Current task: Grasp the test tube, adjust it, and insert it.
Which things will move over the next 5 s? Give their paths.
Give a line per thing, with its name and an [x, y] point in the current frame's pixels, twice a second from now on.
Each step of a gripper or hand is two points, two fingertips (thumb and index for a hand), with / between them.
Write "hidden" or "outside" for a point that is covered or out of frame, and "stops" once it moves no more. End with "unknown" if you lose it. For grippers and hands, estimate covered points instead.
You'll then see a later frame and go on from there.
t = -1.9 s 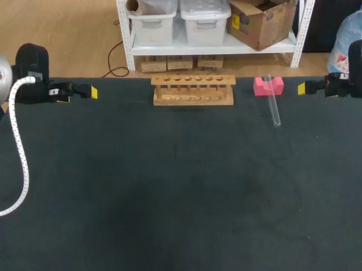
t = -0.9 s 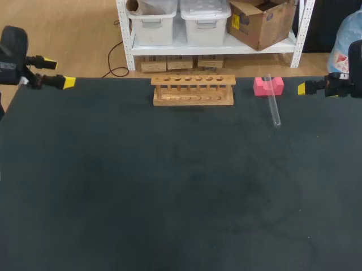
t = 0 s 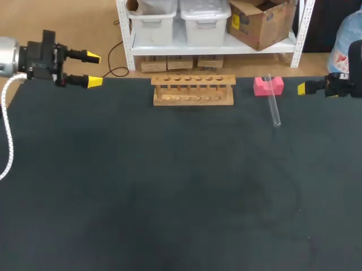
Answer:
robot's right gripper: [301, 92]/[326, 93] [301, 92]/[326, 93] [303, 87]/[329, 87] [279, 84]/[308, 79] [267, 86]/[298, 83] [259, 95]/[290, 91] [254, 99]/[285, 95] [256, 103]/[287, 99] [257, 103]/[287, 99] [260, 103]/[282, 100] [265, 102]/[278, 100]

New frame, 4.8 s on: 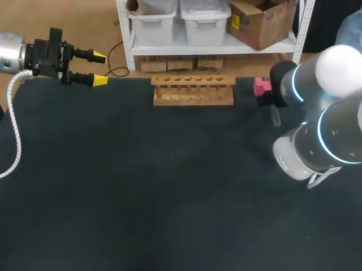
clear glass test tube: [273, 100] [273, 100] [274, 100] [276, 97] [270, 90] [251, 89] [231, 91] [223, 92] [219, 93] [214, 95] [212, 97]
robot's right gripper: [263, 103]/[279, 100] [266, 101]/[279, 99] [270, 100]/[276, 100] [273, 98]/[280, 97] [267, 90]/[274, 90] [248, 88]/[256, 87] [227, 91]/[234, 91] [216, 94]/[223, 94] [213, 93]/[220, 92] [211, 95]/[218, 94] [209, 97]/[216, 96]

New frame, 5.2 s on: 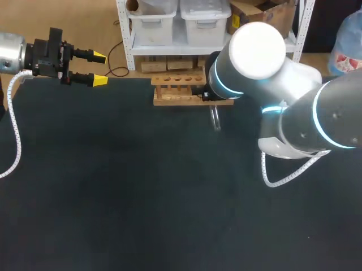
clear glass test tube: [211, 98] [212, 100] [217, 90] [230, 82] [235, 80] [235, 82] [235, 83] [235, 83] [235, 83] [235, 83] [229, 83]
human hand: outside outside outside outside [194, 11]/[211, 15] [219, 29]/[230, 32] [225, 41]/[231, 43] [222, 34]/[236, 32] [214, 21]/[237, 16] [179, 7]/[201, 8] outside
robot's right gripper: [209, 98]/[215, 98] [208, 99]/[215, 99] [213, 91]/[220, 90] [228, 82]/[235, 83] stops

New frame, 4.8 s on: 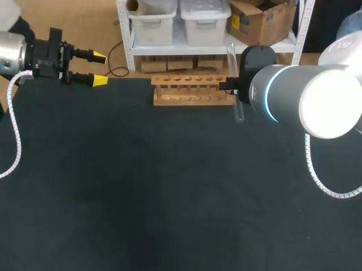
clear glass test tube: [235, 83] [221, 84] [205, 85] [204, 86] [203, 89] [204, 94] [203, 95] [204, 94] [204, 89] [224, 85] [244, 84]
robot's right gripper: [231, 82]/[238, 81] [218, 82]/[225, 82] [202, 84]/[209, 84] [201, 86]/[207, 85] [200, 89]/[207, 89] [202, 94]/[208, 93] [200, 96]/[207, 95] [201, 96]/[207, 95] [201, 90]/[208, 90] [221, 85]/[228, 85] [239, 84]/[247, 85]

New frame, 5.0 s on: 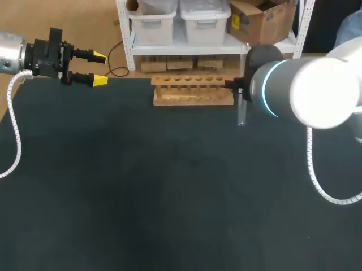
clear glass test tube: [244, 84] [245, 85] [245, 83] [240, 70] [236, 58] [230, 47] [218, 45] [212, 42] [212, 44] [212, 46] [213, 51]
robot's right gripper: [239, 84]/[247, 85] [242, 86]/[249, 86] [242, 86]/[249, 86] [240, 84]/[248, 84] [232, 68]/[240, 70] [226, 46]/[233, 47] [215, 40]/[223, 40] [208, 37]/[215, 37] [210, 41]/[217, 41] [209, 43]/[216, 43] [210, 48]/[216, 48]

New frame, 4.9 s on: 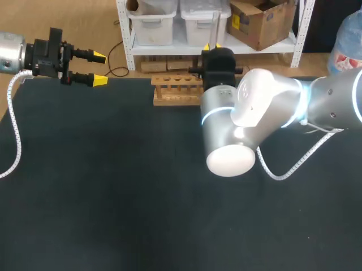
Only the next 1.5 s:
clear glass test tube: [213, 49] [212, 58] [212, 63] [212, 66]
robot's right gripper: [210, 46]/[217, 46] [209, 56]/[216, 56] [208, 61]/[215, 61] [209, 64]/[216, 64]

